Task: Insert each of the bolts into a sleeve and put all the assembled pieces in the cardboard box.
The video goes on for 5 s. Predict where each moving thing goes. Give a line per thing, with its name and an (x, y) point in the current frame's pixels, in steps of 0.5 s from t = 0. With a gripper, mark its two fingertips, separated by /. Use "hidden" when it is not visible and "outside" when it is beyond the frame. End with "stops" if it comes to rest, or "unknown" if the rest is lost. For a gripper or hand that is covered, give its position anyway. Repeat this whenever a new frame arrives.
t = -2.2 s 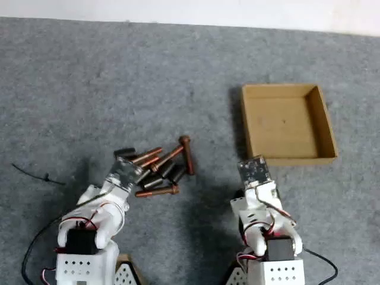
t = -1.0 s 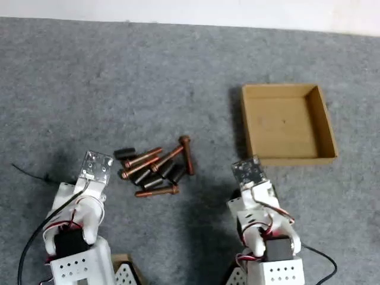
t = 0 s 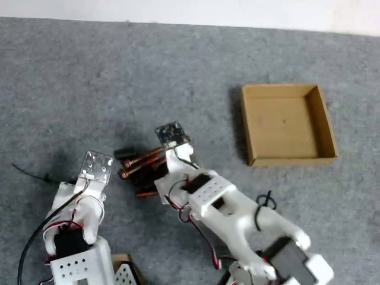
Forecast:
copper bolt: (167, 159) (165, 157) (163, 155) (162, 155) stops
left gripper: (80, 183)/(86, 185) (76, 179)/(83, 181) (73, 176)/(80, 177) (99, 156)/(106, 158) (114, 158)/(122, 161) (121, 161)/(130, 166) (127, 164)/(137, 170) (132, 166)/(143, 173) (131, 164)/(143, 172) (130, 159)/(145, 169) (131, 156)/(144, 165)
right gripper: (168, 177)/(181, 170) (171, 172)/(183, 166) (174, 166)/(185, 161) stops

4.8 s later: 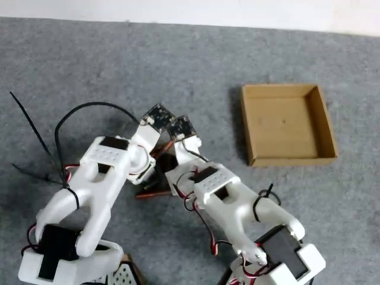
left gripper: (130, 156)/(146, 167) (132, 156)/(141, 163) (128, 160)/(139, 167) (124, 164)/(137, 172) (125, 162)/(139, 171) (125, 163)/(140, 172) stops
right gripper: (175, 165)/(186, 160) (175, 165)/(186, 160) (175, 165)/(186, 160) (175, 165)/(186, 160) (175, 165)/(186, 160) (175, 165)/(186, 160) (175, 165)/(186, 160) (179, 163)/(191, 159) (183, 162)/(195, 158) stops

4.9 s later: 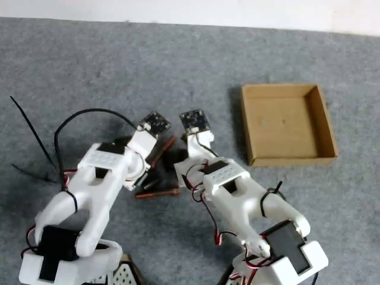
left gripper: (127, 163)/(142, 175) (122, 162)/(138, 174) (117, 160)/(135, 172) (115, 159)/(134, 170) (115, 159)/(134, 170) (115, 159)/(134, 170) (115, 159)/(134, 170) (115, 159)/(134, 170) (115, 158)/(133, 170) (113, 158)/(132, 168) (110, 158)/(131, 167)

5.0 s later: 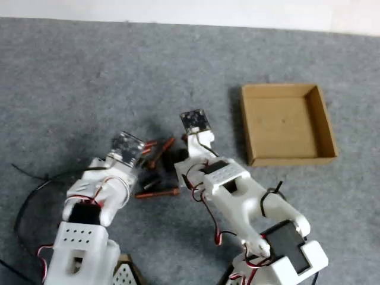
black sleeve: (183, 157) (186, 156) (189, 154) (186, 150) (178, 148) (178, 148) (178, 148) hidden hidden hidden hidden
left gripper: (110, 158)/(131, 167) (80, 156)/(102, 156) (62, 154)/(85, 149) (64, 152)/(87, 147) (66, 148)/(90, 145) stops
right gripper: (183, 162)/(195, 158) (184, 161)/(196, 157) (187, 160)/(199, 156) (191, 159)/(204, 155) (192, 159)/(207, 154) (190, 155)/(206, 150) (179, 150)/(195, 142) (170, 151)/(185, 142) (170, 156)/(185, 146) (170, 160)/(185, 150) (173, 158)/(185, 150)

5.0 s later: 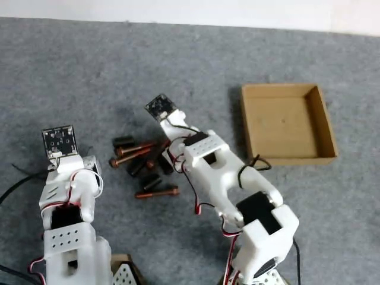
black sleeve: (137, 166) (137, 166) (137, 166) (137, 166) (137, 166) (137, 165) (135, 163) (134, 161) stops
left gripper: (68, 150)/(91, 147) (69, 150)/(92, 147) (69, 150)/(92, 148) (77, 149)/(100, 148) (98, 147)/(121, 153) (116, 149)/(137, 160) (116, 151)/(136, 161) (117, 152)/(135, 163) stops
right gripper: (173, 158)/(185, 150) (175, 157)/(185, 150) (176, 159)/(186, 152) (178, 157)/(188, 151) (181, 154)/(191, 148) (183, 155)/(193, 149) stops

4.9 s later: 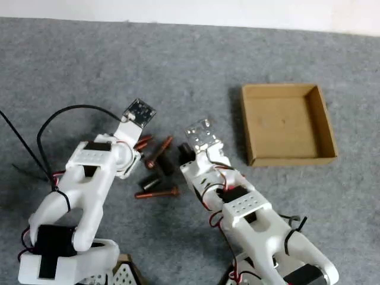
left gripper: (121, 152)/(134, 161) (115, 149)/(131, 160) (106, 147)/(123, 156) (108, 147)/(126, 158) (110, 148)/(129, 160) (112, 148)/(131, 162) (111, 147)/(129, 161) (110, 145)/(128, 159) (112, 146)/(128, 159) (116, 148)/(127, 159) (116, 153)/(126, 163)

